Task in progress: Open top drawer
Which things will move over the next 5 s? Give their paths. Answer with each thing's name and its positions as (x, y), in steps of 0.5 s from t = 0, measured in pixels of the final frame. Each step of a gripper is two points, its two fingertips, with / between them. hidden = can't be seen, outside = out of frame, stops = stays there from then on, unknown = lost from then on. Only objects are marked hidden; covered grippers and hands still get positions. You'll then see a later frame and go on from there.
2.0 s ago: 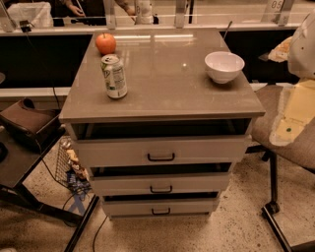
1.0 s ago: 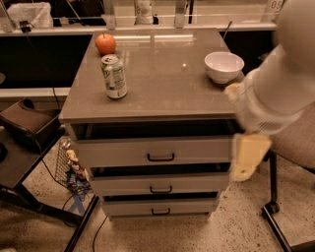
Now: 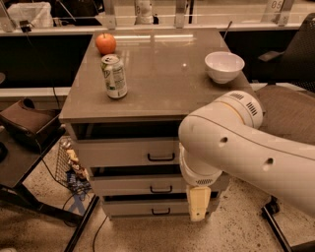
grey drawer with black handle: (161, 145) (161, 145) (161, 145) (161, 145) (161, 145) (161, 145) (161, 147) (162, 152) (162, 156) (162, 159) (162, 159)
robot gripper with yellow fingers: (197, 220)/(191, 143) (186, 216)/(181, 147) (180, 212)/(177, 149) (175, 211)/(173, 151) (170, 210)/(169, 153) (167, 203)/(167, 159) (166, 190)/(166, 169) (168, 187)/(168, 173) (170, 185)/(170, 178) (172, 190)/(171, 183) (173, 192)/(173, 186)

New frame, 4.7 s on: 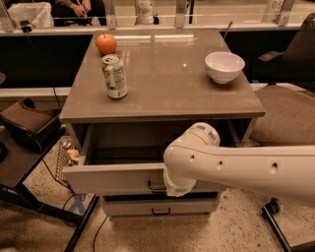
robot gripper with yellow fingers: (172, 190)/(171, 183) (174, 193)/(173, 187) (175, 195)/(175, 189) (177, 195)/(176, 189) (179, 194)/(178, 188) (181, 192)/(180, 186) (189, 183)/(188, 176) (197, 169)/(196, 162) (201, 155)/(200, 149) (203, 156)/(202, 150) (206, 157)/(205, 152)

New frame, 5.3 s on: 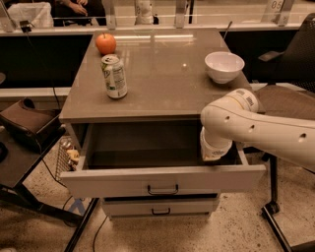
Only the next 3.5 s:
grey drawer with black handle: (162, 160) (163, 167) (163, 173) (164, 183) (164, 187) (164, 187) (164, 187) (165, 195)
green snack bag: hidden hidden (186, 108) (187, 117) (188, 121) (188, 121) (188, 121) (189, 127)
robot gripper with yellow fingers: (208, 159)/(207, 154) (213, 171)/(212, 165) (222, 188)/(221, 183) (228, 201)/(227, 196) (228, 200)/(227, 194) (229, 203)/(226, 190) (232, 213)/(221, 175) (236, 228)/(222, 162)

